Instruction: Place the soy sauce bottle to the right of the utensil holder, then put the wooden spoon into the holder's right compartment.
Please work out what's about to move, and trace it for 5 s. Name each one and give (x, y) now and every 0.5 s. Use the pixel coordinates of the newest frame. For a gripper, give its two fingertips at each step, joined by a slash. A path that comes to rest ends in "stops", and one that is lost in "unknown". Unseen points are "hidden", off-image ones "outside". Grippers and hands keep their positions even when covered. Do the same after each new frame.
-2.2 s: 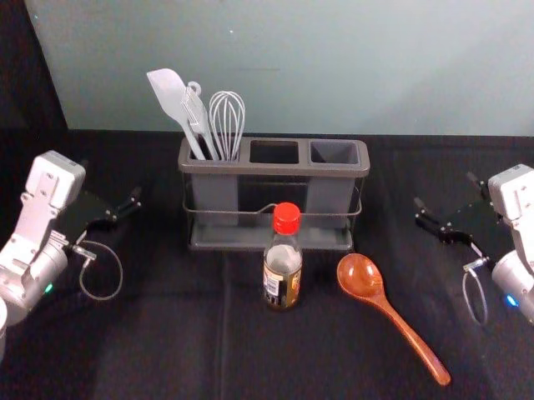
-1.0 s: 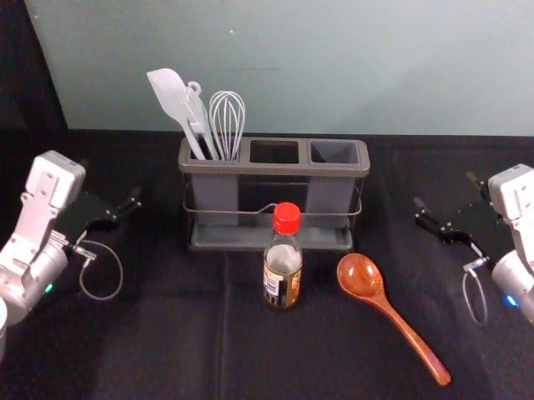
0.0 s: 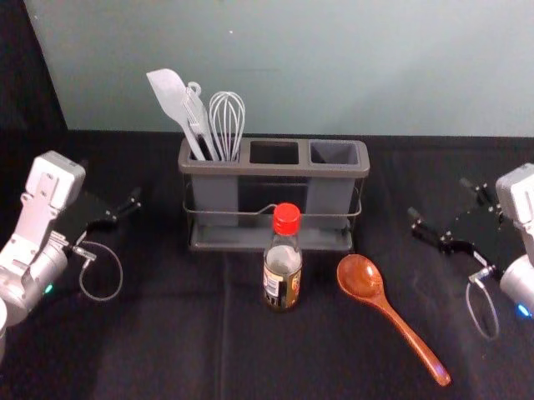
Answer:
soy sauce bottle with red cap: (283, 259) (283, 259) (283, 259) (283, 259) (285, 256) (288, 253) (291, 250) (324, 233) (363, 214) (395, 203) (394, 198)
robot's right gripper: (412, 214)/(459, 185) (360, 261)/(397, 220) (306, 254)/(340, 209) (263, 237)/(297, 194) (254, 234)/(288, 194) (260, 230)/(280, 206) (271, 219)/(285, 201) (309, 196)/(323, 180) (358, 174)/(373, 160) (390, 163)/(407, 151) (395, 152)/(413, 143)

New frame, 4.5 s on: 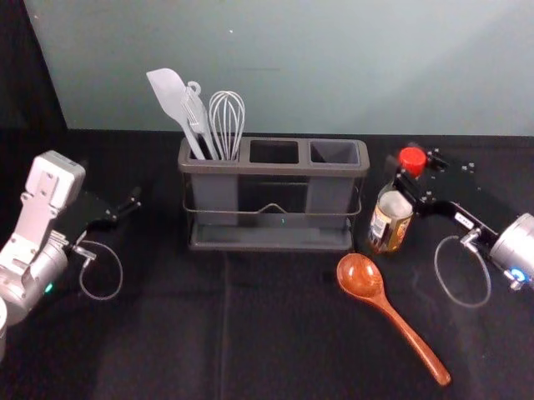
soy sauce bottle with red cap: (395, 203) (394, 198) (392, 193) (382, 192) stops
robot's right gripper: (390, 163)/(407, 151) (395, 152)/(413, 143) (390, 153)/(407, 145) (386, 154)/(407, 144) (385, 145)/(427, 125) (367, 166)/(414, 136) (334, 248)/(373, 212) (327, 266)/(364, 230) (328, 266)/(365, 229) (329, 274)/(366, 239) (340, 286)/(381, 257)

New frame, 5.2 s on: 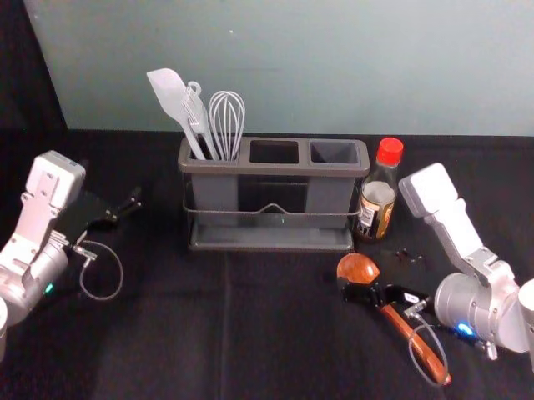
wooden spoon: (387, 310) (387, 310) (387, 310) (387, 310) (387, 310) (387, 310) (391, 304) (392, 264) (397, 222) (404, 205) (406, 203)
robot's right gripper: (341, 286)/(383, 258) (340, 287)/(381, 259) (335, 288)/(375, 261) (331, 291)/(370, 264) (331, 289)/(370, 262) (332, 290)/(371, 264) (338, 280)/(372, 258) (338, 249)/(373, 222) (345, 192)/(388, 156) (361, 175)/(409, 139) (360, 175)/(408, 139)

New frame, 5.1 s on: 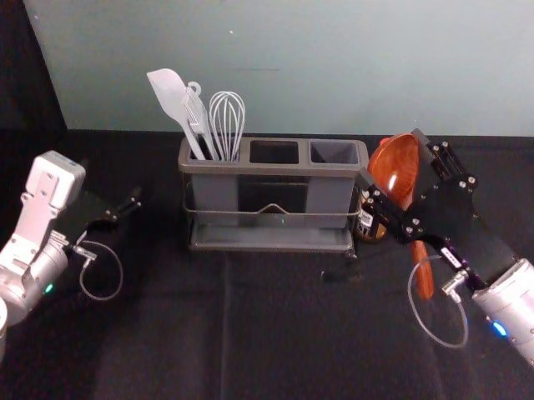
wooden spoon: (406, 203) (400, 188) (365, 123) (336, 72) (325, 75) (321, 101) (323, 129) (325, 141) (324, 149) (320, 157) (320, 157)
robot's right gripper: (360, 175)/(408, 139) (355, 154)/(403, 120) (305, 84)/(350, 50) (289, 32)/outside (280, 25)/outside (281, 68)/(321, 41) (287, 92)/(326, 67) (290, 106)/(329, 82) (286, 112)/(330, 83) (292, 99)/(340, 68) (377, 53)/(437, 26)

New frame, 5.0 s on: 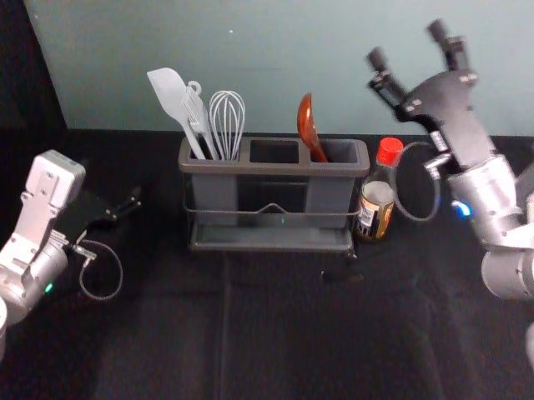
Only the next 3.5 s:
robot's right gripper: (377, 53)/(437, 26) (479, 48)/outside (457, 117)/(518, 95) (434, 163)/(484, 132) (435, 174)/(487, 148) (438, 180)/(489, 162) (434, 177)/(485, 157) (433, 175)/(484, 155)

